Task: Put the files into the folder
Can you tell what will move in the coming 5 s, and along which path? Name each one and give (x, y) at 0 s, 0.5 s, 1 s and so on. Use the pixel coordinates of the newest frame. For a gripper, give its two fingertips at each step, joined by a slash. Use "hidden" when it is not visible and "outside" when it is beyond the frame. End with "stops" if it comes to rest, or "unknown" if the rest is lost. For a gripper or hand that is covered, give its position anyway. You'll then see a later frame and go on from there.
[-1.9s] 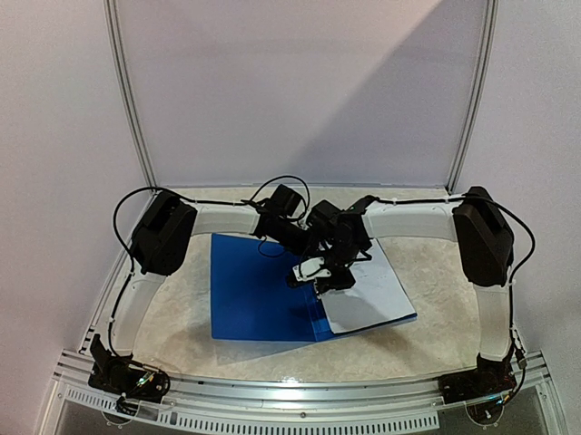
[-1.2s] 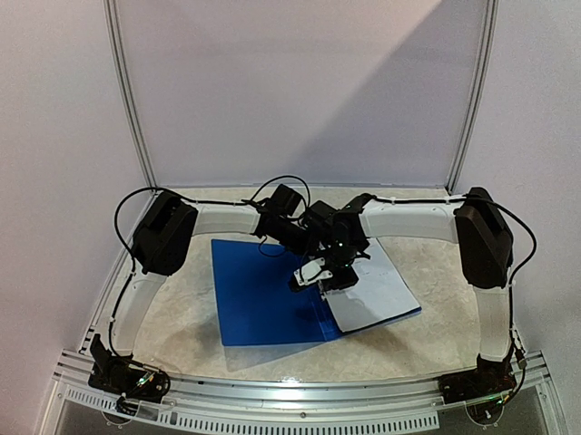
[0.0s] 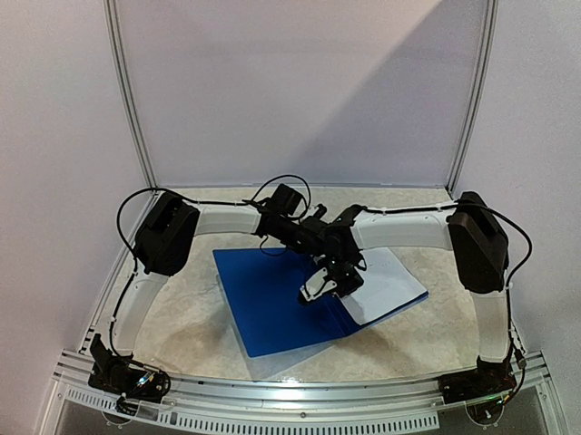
robot's right gripper: (339, 289)/(339, 288) (334, 286)/(332, 281) (342, 288)/(341, 288) (349, 286)/(348, 286) (351, 283)/(351, 282) (352, 283)/(352, 282) (344, 286)/(342, 285) (328, 284)/(325, 280) (321, 272)/(317, 254) (325, 249)/(326, 239) (319, 264)/(319, 257)

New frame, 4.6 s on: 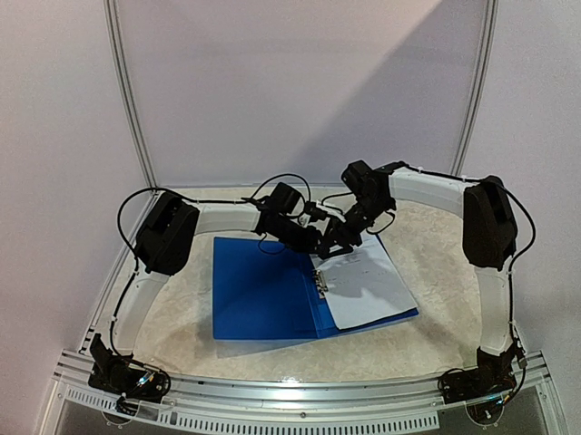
robot's left gripper: (319, 250)/(327, 251) (319, 250)/(327, 251) (317, 248)/(328, 249) (311, 219)/(325, 219) (300, 235)/(314, 236) (310, 234)/(323, 234) (327, 252)/(337, 253) stops
robot's right gripper: (321, 257)/(322, 248) (320, 268)/(320, 262) (332, 279)/(332, 271) (376, 279)/(378, 272) (379, 295)/(381, 289) (366, 277)/(369, 265) (335, 270)/(337, 257) (316, 273)/(318, 261) (315, 272)/(316, 268) (314, 274)/(315, 268) (315, 274)/(315, 273)

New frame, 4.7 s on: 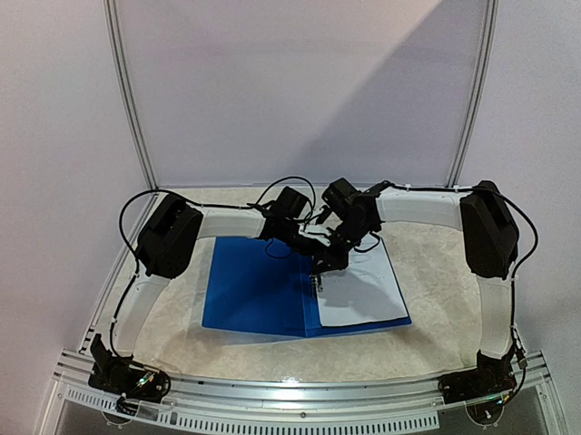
robot's left gripper: (327, 253)/(337, 254) (328, 254)/(338, 254) (328, 254)/(338, 255) (329, 254)/(338, 255) (329, 254)/(338, 255) (329, 255)/(338, 255) (330, 255)/(339, 256) (322, 222)/(337, 224) (268, 205)/(289, 207) (188, 265)/(215, 261) (177, 293)/(198, 283)
robot's right gripper: (313, 272)/(314, 269) (320, 283)/(320, 283) (324, 292)/(324, 292) (328, 295)/(327, 295) (323, 295)/(322, 295) (321, 296)/(321, 295) (319, 300)/(317, 292) (319, 261)/(318, 244) (392, 265)/(404, 248) (400, 270)/(415, 256) (402, 275)/(417, 262)

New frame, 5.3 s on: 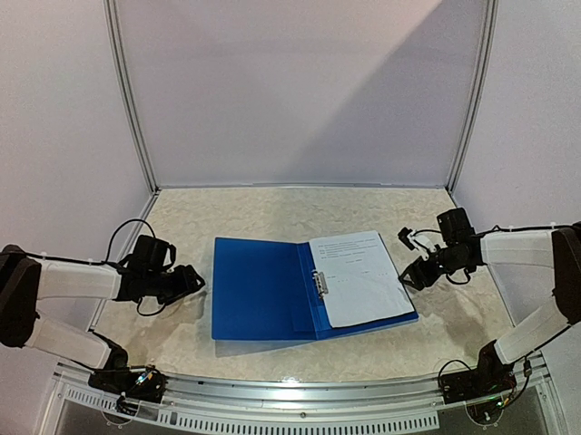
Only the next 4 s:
blue folder: (309, 286) (319, 279) (334, 274) (337, 278) (339, 285) stops
white printed sheets: (360, 279) (363, 277) (351, 279) (343, 282) (342, 283) (342, 283) (342, 283) hidden hidden
robot's left gripper: (186, 291)/(204, 283) (234, 282)/(250, 279) (280, 239)/(294, 237) (326, 257)/(340, 256) (334, 266)/(348, 265) (333, 262)/(347, 262) (295, 205)/(317, 211) (249, 213)/(273, 221) (233, 193)/(268, 200)
robot's right gripper: (400, 279)/(414, 267) (395, 289)/(404, 278) (384, 292)/(391, 283) (401, 275)/(411, 269) (394, 274)/(398, 268) (364, 306)/(367, 301) (366, 305)/(369, 298) (383, 271)/(391, 258) (429, 233)/(456, 228)

